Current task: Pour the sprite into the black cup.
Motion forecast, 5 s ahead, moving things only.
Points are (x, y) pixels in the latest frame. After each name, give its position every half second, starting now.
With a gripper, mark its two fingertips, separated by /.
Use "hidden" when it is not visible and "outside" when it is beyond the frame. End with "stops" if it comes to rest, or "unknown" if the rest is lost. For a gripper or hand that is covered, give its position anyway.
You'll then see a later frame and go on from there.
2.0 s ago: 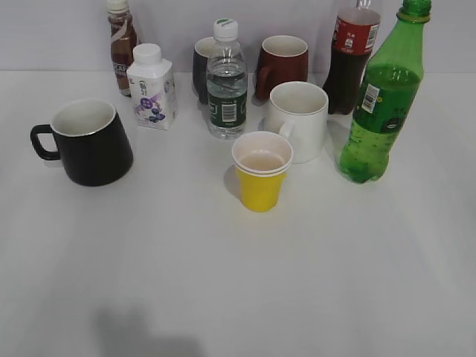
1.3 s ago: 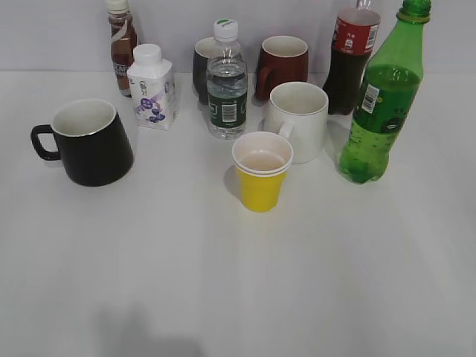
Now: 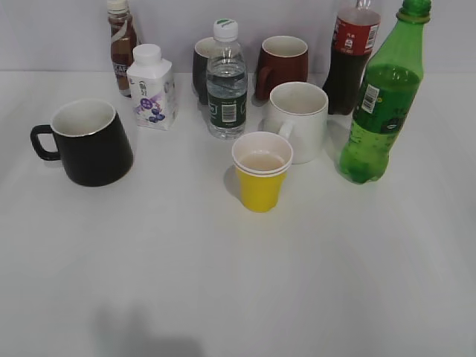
black mug with white interior: (87, 142) (87, 142) (87, 142) (87, 142) (83, 135) (74, 118) (66, 101) (63, 94) (78, 101) (125, 122) (177, 141)
green Sprite bottle: (385, 97) (385, 97) (385, 97) (385, 97) (385, 97) (385, 97) (385, 97) (385, 97) (386, 95) (385, 88) (349, 42)
robot's left gripper: outside outside (5, 134)/(26, 137) (27, 144)/(48, 147) (46, 123)/(50, 123) (43, 98)/(46, 99) (23, 65)/(26, 66) (22, 64)/(26, 65) (31, 67)/(34, 68) (92, 79)/(95, 81) (147, 94)/(150, 96)
robot's right gripper: outside outside outside outside outside outside outside (412, 155)/(457, 149) (369, 112)/(418, 104) (349, 95)/(379, 84) (312, 39)/(337, 3)

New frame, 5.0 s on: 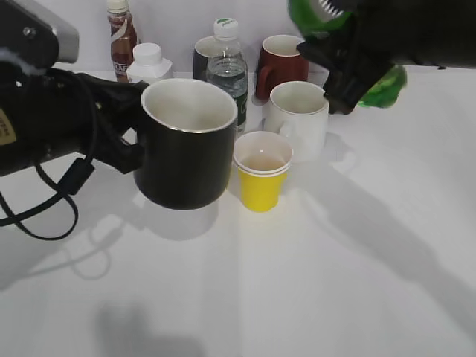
black mug with white interior: (181, 143) (192, 156) (199, 163) (202, 167) (202, 169) (202, 169) (203, 164) (169, 130) (108, 102) (117, 139) (114, 149)
green Sprite bottle: (346, 39) (312, 55) (304, 57) (300, 60) (303, 62) (303, 62) (305, 67) (320, 63) (396, 53) (394, 73) (395, 73)
robot's left gripper: (149, 94)/(152, 96) (162, 105)/(165, 107) (174, 111)/(177, 114) (171, 116)/(174, 118) (171, 117)/(174, 119) (171, 117)/(174, 119) (172, 111)/(175, 114) (139, 77)/(143, 78) (70, 84)/(73, 84) (84, 122)/(87, 122) (80, 131)/(83, 131)
robot's right gripper: (307, 41)/(331, 3) (295, 74)/(300, 31) (292, 73)/(288, 30) (296, 70)/(286, 29) (305, 65)/(291, 25) (305, 64)/(291, 25) (297, 82)/(293, 40) (274, 76)/(299, 47) (365, 49)/(399, 41) (360, 60)/(393, 52) (360, 60)/(392, 52)

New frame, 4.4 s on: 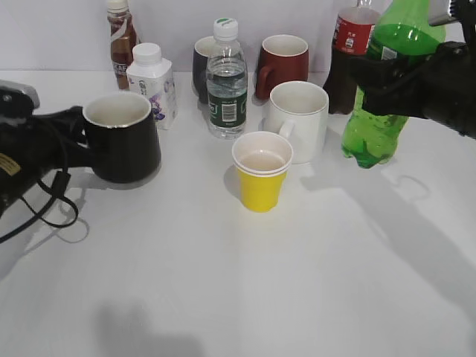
black mug with white interior: (118, 137) (115, 146) (112, 155) (104, 161) (97, 162) (97, 161) (90, 162) stops
green Sprite bottle: (393, 73) (394, 73) (395, 73) (394, 81) (387, 94) (383, 101) (384, 100) (386, 100) (393, 104) stops
robot's left gripper: (81, 113)/(84, 114) (83, 124)/(86, 125) (71, 148)/(78, 150) (55, 166)/(71, 169) (45, 176)/(62, 180) (38, 166)/(62, 169) (39, 185)/(64, 190) (17, 173)/(45, 177) (9, 153)/(38, 158) outside/(29, 142) outside
robot's right gripper: (360, 61)/(393, 53) (360, 60)/(392, 52) (360, 60)/(392, 52) (365, 67)/(397, 62) (351, 97)/(381, 90) (352, 98)/(382, 91) (353, 97)/(383, 90) (358, 95)/(389, 90) (366, 107)/(401, 100) (369, 68)/(421, 56) outside

